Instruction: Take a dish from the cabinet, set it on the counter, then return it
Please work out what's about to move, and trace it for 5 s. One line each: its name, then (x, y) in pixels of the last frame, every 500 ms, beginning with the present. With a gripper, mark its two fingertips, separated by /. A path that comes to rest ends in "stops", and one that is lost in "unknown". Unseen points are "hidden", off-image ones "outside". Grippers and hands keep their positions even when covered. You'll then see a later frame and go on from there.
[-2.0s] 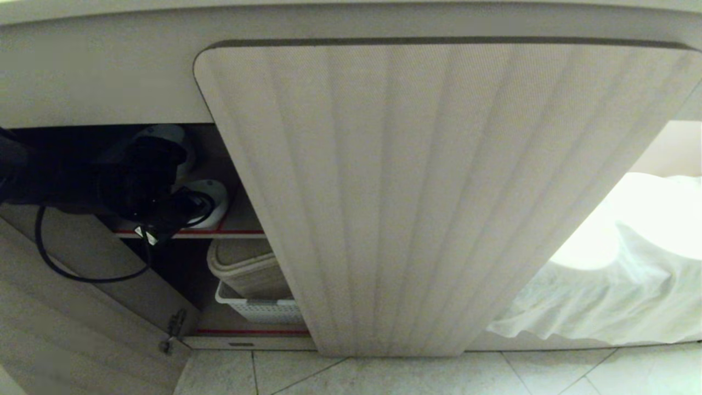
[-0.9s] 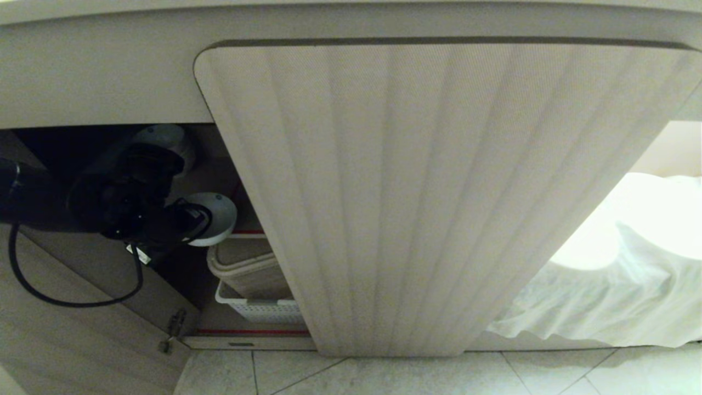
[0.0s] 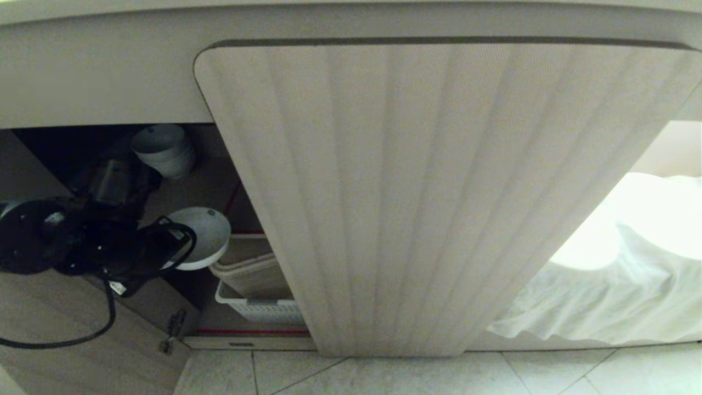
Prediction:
small white bowl: (196, 238) (188, 277) (162, 334) (153, 354) (147, 368) (151, 377) stops
robot's left gripper: (163, 262)/(169, 256) (154, 304)/(161, 297) (123, 365)/(131, 357) outside/(121, 390) outside outside outside stops

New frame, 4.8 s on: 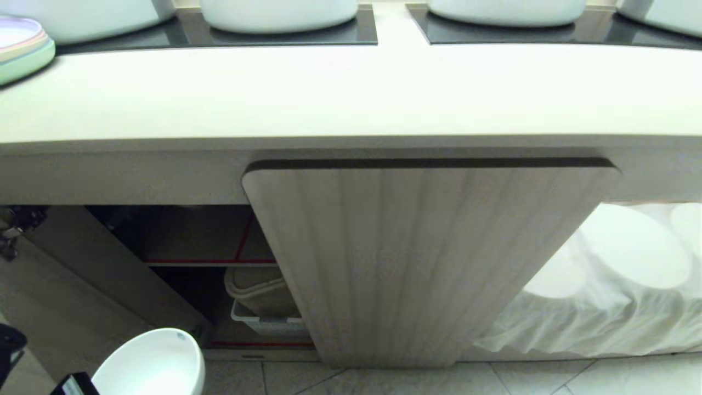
small white bowl: (147, 377) (148, 375) (149, 374) (149, 374) (149, 374) (149, 374) (148, 374) (148, 374) (152, 366) (168, 336) (208, 274)
robot's left gripper: outside outside outside outside outside outside outside outside outside (132, 370)/(140, 361) (177, 304)/(184, 296)

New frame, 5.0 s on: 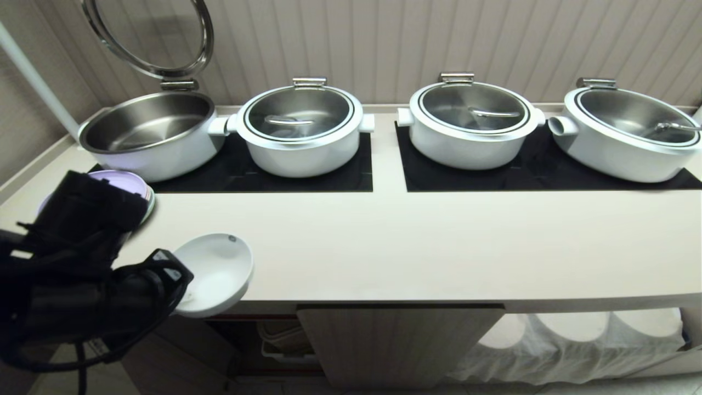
small white bowl: (208, 274) (233, 263) (259, 252) (280, 242) (287, 238) (290, 236) (287, 238) stops
robot's left gripper: (177, 304)/(184, 296) (225, 273)/(231, 267) (246, 273)/(251, 268) (258, 263)/(263, 258) (268, 259)/(272, 254) (273, 258)/(277, 253) (273, 258)/(279, 251) (264, 268)/(287, 239) (259, 270)/(289, 233) (260, 265)/(291, 224) (258, 265)/(289, 222)

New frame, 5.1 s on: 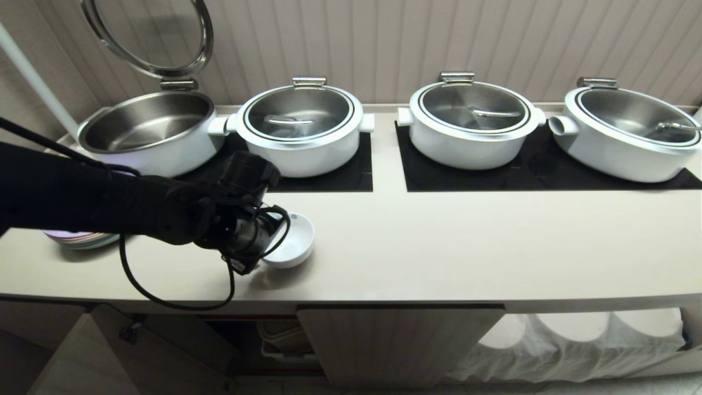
robot's left gripper: (256, 264)/(287, 220) (242, 266)/(276, 221) (222, 255)/(265, 215) (198, 225)/(253, 202) (199, 201)/(231, 194) (150, 241)/(152, 240) (5, 301)/(8, 300) outside outside outside outside

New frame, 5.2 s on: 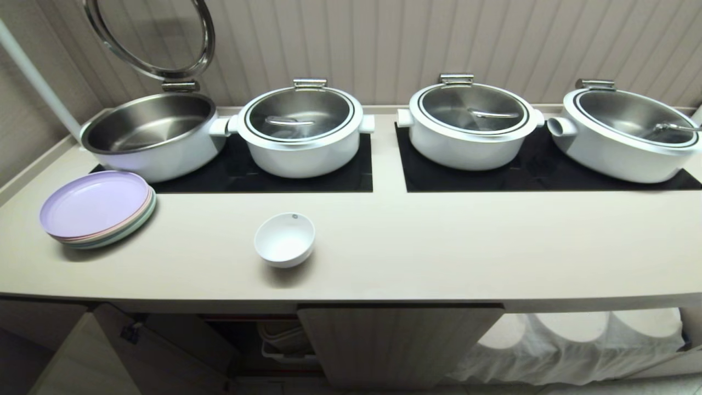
robot's left gripper: outside outside outside outside outside outside outside outside (68, 238)/(71, 238) (150, 210)/(152, 210) (214, 219)/(216, 219)

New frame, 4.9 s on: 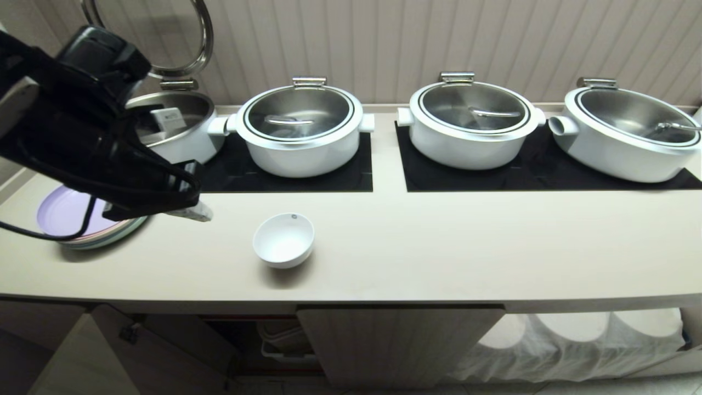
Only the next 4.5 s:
robot's left gripper: (202, 215)/(204, 215) (224, 228)/(225, 228) (220, 226)/(249, 222) (220, 221)/(265, 214) (226, 235)/(276, 229) (236, 242)/(286, 239) (237, 248)/(287, 245) (238, 250)/(288, 247) (251, 247)/(282, 245) (266, 246)/(273, 245)

